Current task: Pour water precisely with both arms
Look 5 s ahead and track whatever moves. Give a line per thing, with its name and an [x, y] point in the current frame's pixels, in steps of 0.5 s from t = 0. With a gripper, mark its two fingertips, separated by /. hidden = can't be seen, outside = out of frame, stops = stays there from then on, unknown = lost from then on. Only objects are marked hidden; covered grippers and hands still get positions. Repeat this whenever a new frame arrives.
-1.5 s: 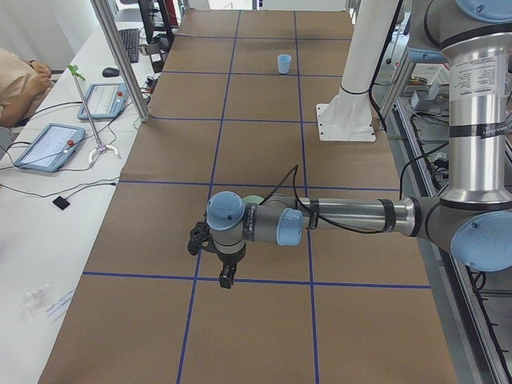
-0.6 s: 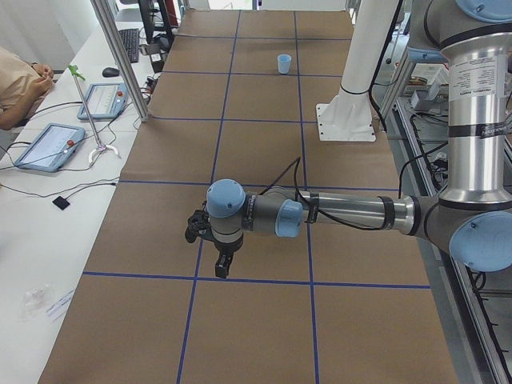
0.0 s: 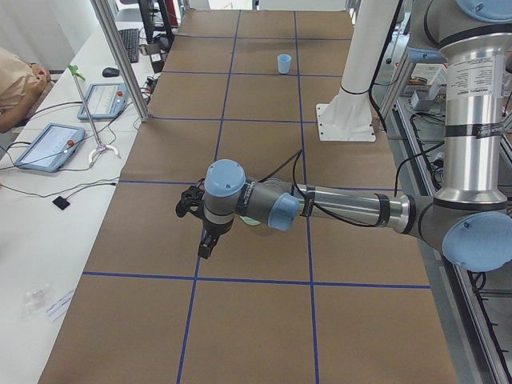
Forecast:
light green bowl: [253, 210] [253, 210] [253, 210] [253, 210] [252, 208] [251, 203] [250, 198] [247, 183] [238, 145] [240, 131] [244, 120]
robot's left gripper: [207, 254]/[221, 230] [197, 243]/[213, 220] [210, 240]/[223, 217] [233, 234]/[239, 211] [242, 231]/[247, 210] [248, 229]/[253, 211] [250, 221]/[251, 218] [244, 194]/[244, 194] [234, 154]/[234, 153] [242, 127]/[242, 127] [244, 121]/[244, 120]

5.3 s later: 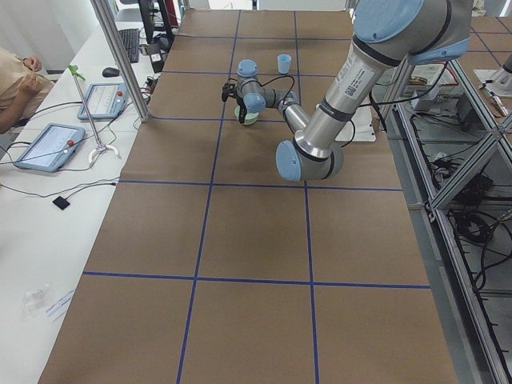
robot's left gripper: [241, 123]/[244, 114] [235, 124]/[241, 109] [216, 159]/[228, 143] [195, 211]/[213, 193] [186, 248]/[207, 227] [186, 251]/[207, 230] [185, 251]/[207, 230] [185, 251]/[207, 230] [186, 252]/[208, 231] stops
robot's right gripper: [253, 6]/[250, 0] [254, 7]/[250, 3] [260, 10]/[257, 7] [265, 23]/[264, 20] [276, 38]/[274, 33] [281, 48]/[278, 42] [282, 52]/[279, 46] [282, 54]/[281, 47] [282, 57]/[283, 51] [283, 58]/[283, 56] [280, 55]/[280, 54]

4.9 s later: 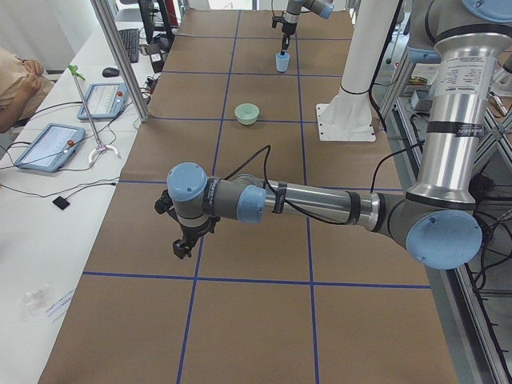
light blue cup: [282, 62] [272, 63] [262, 65] [254, 67] [252, 70] [249, 74] [245, 80] [246, 82] [248, 83] stops
robot's left gripper: [189, 255]/[210, 233] [189, 256]/[210, 234] [189, 261]/[208, 237] [205, 285]/[214, 254] [209, 289]/[215, 257] [210, 290]/[215, 258] [211, 291]/[215, 259] [212, 293]/[216, 261] [213, 296]/[217, 264] [215, 301]/[218, 269] [216, 302]/[219, 270]
robot's right gripper: [281, 55]/[281, 55] [274, 52]/[274, 52] [261, 57]/[261, 56] [253, 59]/[253, 59] [253, 61]/[253, 61] [249, 66]/[249, 66] [245, 72]/[245, 72] [244, 78]/[244, 77] [247, 77]/[247, 77] stops

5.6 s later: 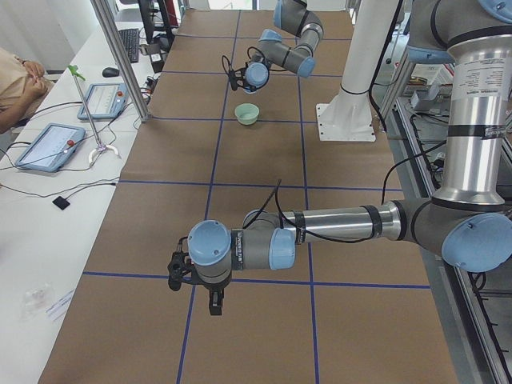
light blue cup: [251, 84] [251, 83] hidden hidden hidden hidden hidden hidden [246, 85] [246, 75] [249, 69]
robot's left gripper: [218, 306]/[220, 274] [219, 309]/[221, 276] [221, 311]/[222, 278] [221, 312]/[222, 279] [223, 314]/[223, 282] [224, 316]/[224, 283] [224, 316]/[225, 284] [224, 312]/[224, 280] [224, 308]/[224, 275] [223, 306]/[224, 274] [216, 300]/[218, 268]
robot's right gripper: [248, 78]/[248, 77] [247, 78]/[247, 77] [245, 77]/[245, 77] [245, 77]/[245, 77] [246, 78]/[246, 78] [246, 79]/[246, 78] [247, 80]/[247, 79] [247, 83]/[247, 82] [244, 80]/[244, 79] [244, 69]/[244, 69] [248, 62]/[247, 61]

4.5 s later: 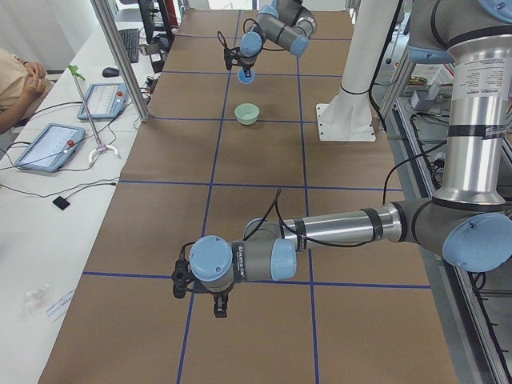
light blue cup: [246, 75] [249, 69] [254, 66] [258, 65] [263, 64] [271, 61] [277, 59] stops
robot's left gripper: [223, 307]/[224, 274] [217, 300]/[218, 268] [213, 294]/[216, 262] [211, 289]/[214, 258] [210, 285]/[213, 253] [210, 283]/[212, 251] [210, 282]/[212, 251] [210, 283]/[212, 251] [209, 282]/[212, 251] [209, 282]/[212, 250] [205, 267]/[207, 237]
robot's right gripper: [244, 69]/[244, 69] [247, 62]/[247, 62] [252, 59]/[251, 58] [256, 58]/[256, 58] [260, 58]/[260, 57] [268, 55]/[268, 55] [275, 52]/[275, 52] [276, 52]/[276, 52] [276, 54]/[275, 52] [274, 55]/[273, 52] [263, 46]/[260, 40]

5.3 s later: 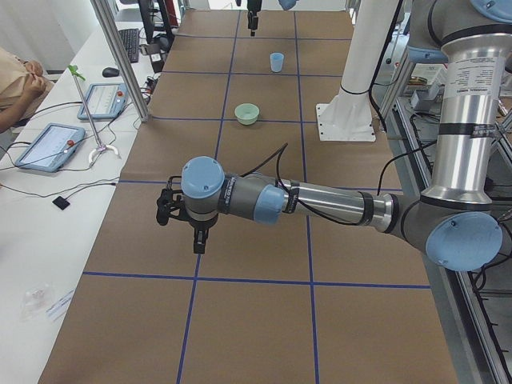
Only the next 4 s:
robot's left gripper: [200, 246]/[205, 217] [197, 215]/[205, 189] [213, 180]/[220, 158] [225, 157]/[229, 138] [240, 132]/[241, 116] [248, 121]/[247, 108] [248, 126]/[247, 114] [247, 126]/[246, 119] [247, 118]/[247, 118]
robot's right gripper: [251, 36]/[249, 29] [242, 23]/[239, 16] [245, 16]/[243, 9] [248, 10]/[246, 3] stops

